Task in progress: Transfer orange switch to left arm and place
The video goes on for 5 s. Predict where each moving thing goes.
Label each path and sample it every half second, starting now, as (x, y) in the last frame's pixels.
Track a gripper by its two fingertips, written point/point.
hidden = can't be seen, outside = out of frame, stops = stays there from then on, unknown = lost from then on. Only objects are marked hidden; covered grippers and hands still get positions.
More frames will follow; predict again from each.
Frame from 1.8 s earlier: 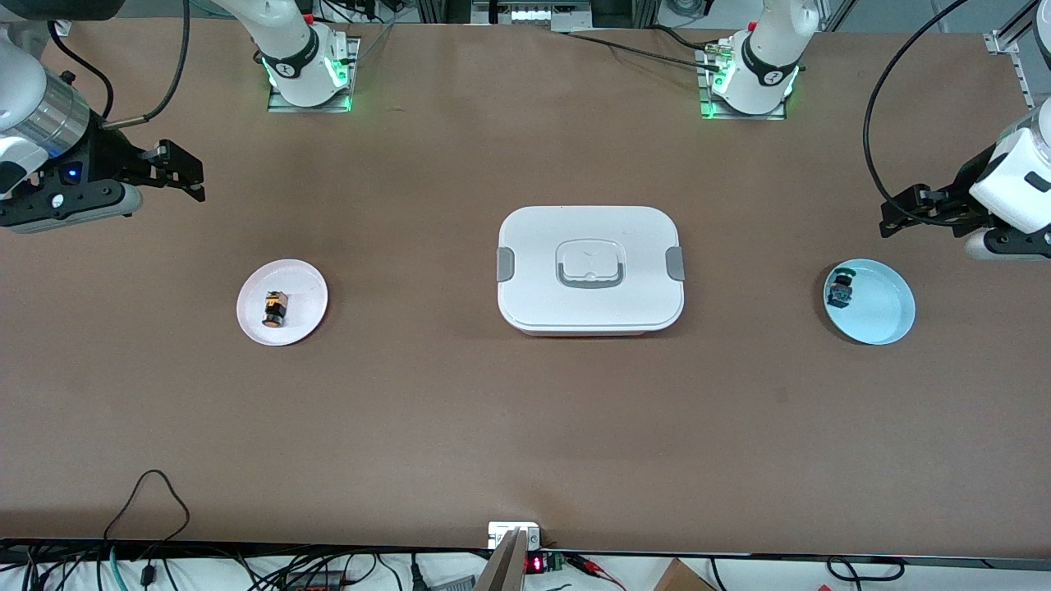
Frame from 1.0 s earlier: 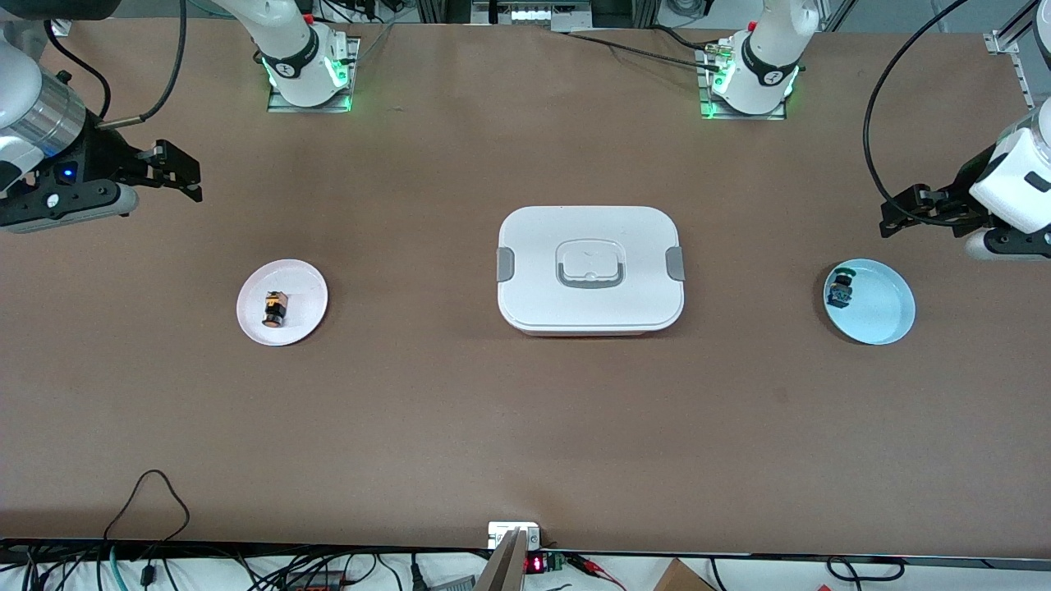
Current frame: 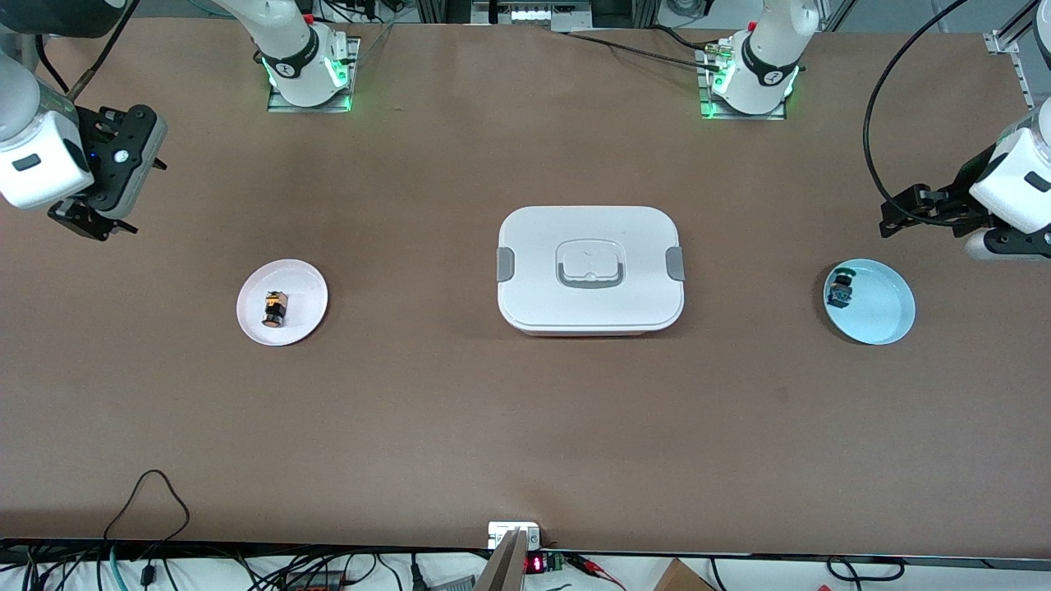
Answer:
robot's right gripper: (131, 228)/(158, 170) (170, 270)/(175, 213) (203, 296)/(207, 246) (236, 301)/(241, 258) (253, 315)/(259, 275) (262, 320)/(267, 281) (265, 322)/(271, 284) (266, 323)/(272, 284) (264, 317)/(273, 278) stops

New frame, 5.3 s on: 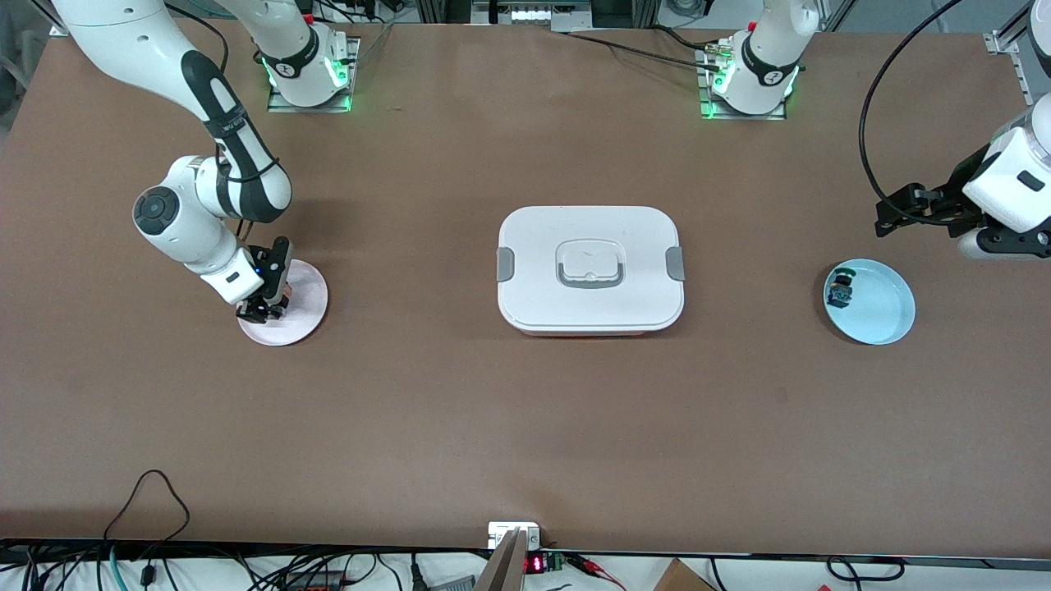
orange and black switch: (276, 304) (274, 291) (273, 278) (295, 239) (404, 232) (527, 233) (601, 223) (600, 227) stops
robot's left gripper: (879, 231)/(946, 232) (879, 231)/(946, 232) (876, 225)/(942, 226) (844, 170)/(904, 174) (807, 150)/(859, 160) (732, 160)/(760, 178) (698, 195)/(704, 211) (627, 205)/(631, 217) (615, 217)/(611, 229) (604, 228)/(601, 232) (604, 228)/(601, 232)
robot's right gripper: (272, 317)/(280, 287) (270, 319)/(275, 287) (264, 299)/(267, 263) (294, 261)/(296, 220) (412, 253)/(408, 208) (536, 256)/(535, 208) (604, 248)/(608, 200) (603, 254)/(608, 206) stops

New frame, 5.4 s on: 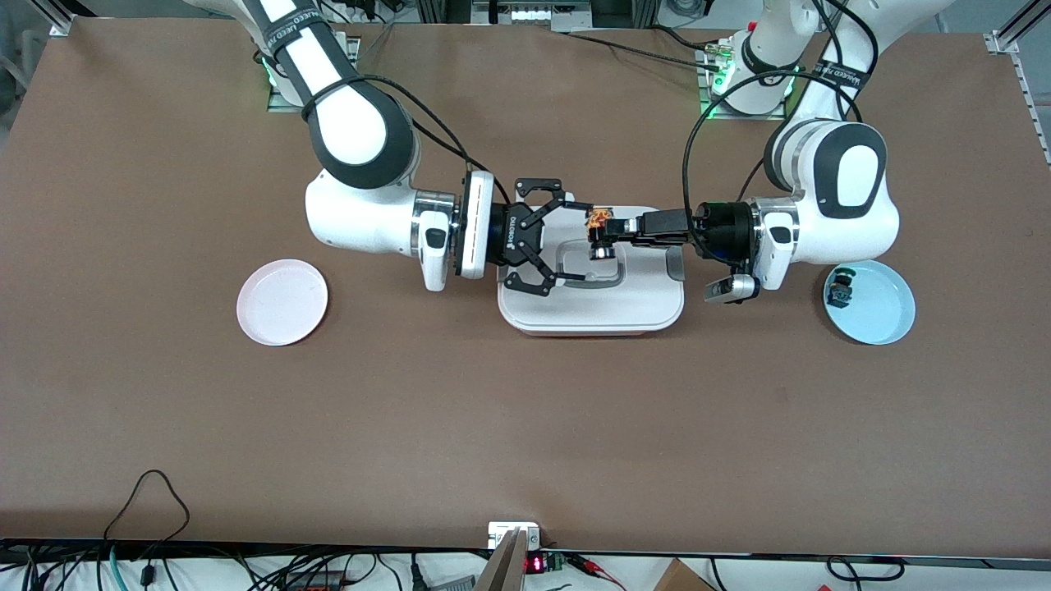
orange and black switch: (599, 233) (603, 230) (634, 220) (728, 220) (797, 231) hidden hidden hidden hidden hidden hidden
robot's left gripper: (606, 228)/(603, 233) (606, 225)/(605, 232) (635, 210)/(639, 220) (728, 206)/(738, 217) (800, 220)/(812, 232) (842, 249)/(850, 264) (886, 278)/(888, 294) (892, 287)/(893, 303) (888, 288)/(889, 305) (891, 280)/(894, 316) (886, 260)/(905, 305)
robot's right gripper: (583, 275)/(591, 211) (513, 285)/(512, 217) (443, 275)/(433, 207) (297, 243)/(289, 179) (158, 214)/(186, 156) (113, 169)/(164, 122) (138, 168)/(194, 134) (132, 183)/(192, 155) (142, 212)/(203, 191) (144, 213)/(207, 194) (142, 228)/(206, 209)

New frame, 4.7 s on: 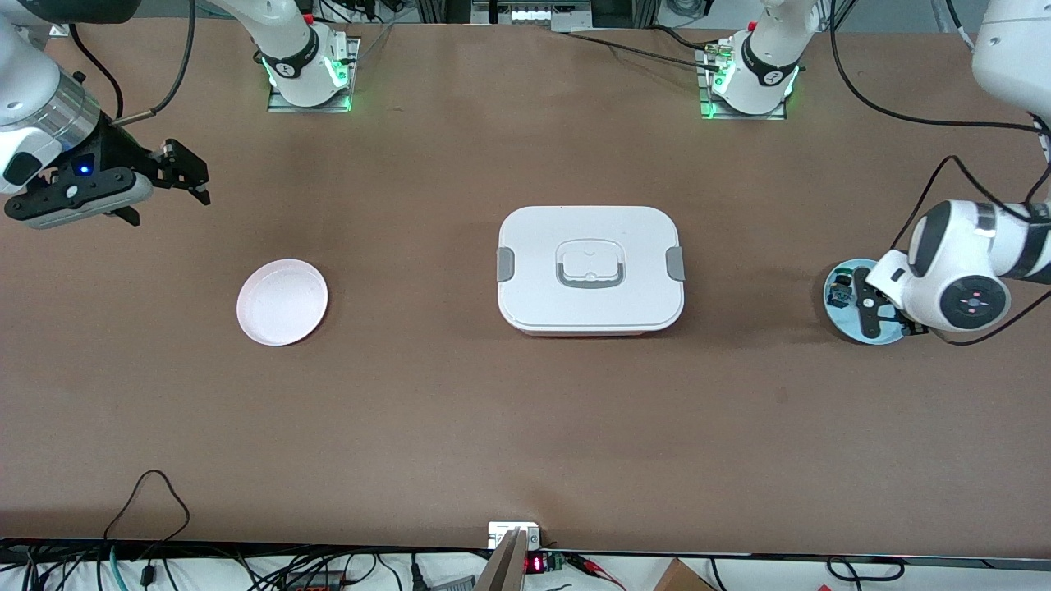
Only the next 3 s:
robot's left gripper: (892, 270)/(899, 314) (868, 259)/(896, 302) (831, 251)/(876, 286) (846, 250)/(910, 257) (855, 223)/(917, 222) (841, 204)/(907, 205) (840, 204)/(906, 205)
robot's right gripper: (139, 220)/(203, 201) (151, 220)/(215, 202) (147, 225)/(212, 209) (146, 232)/(211, 216) (144, 236)/(210, 220) (144, 243)/(210, 228) (151, 232)/(215, 219)

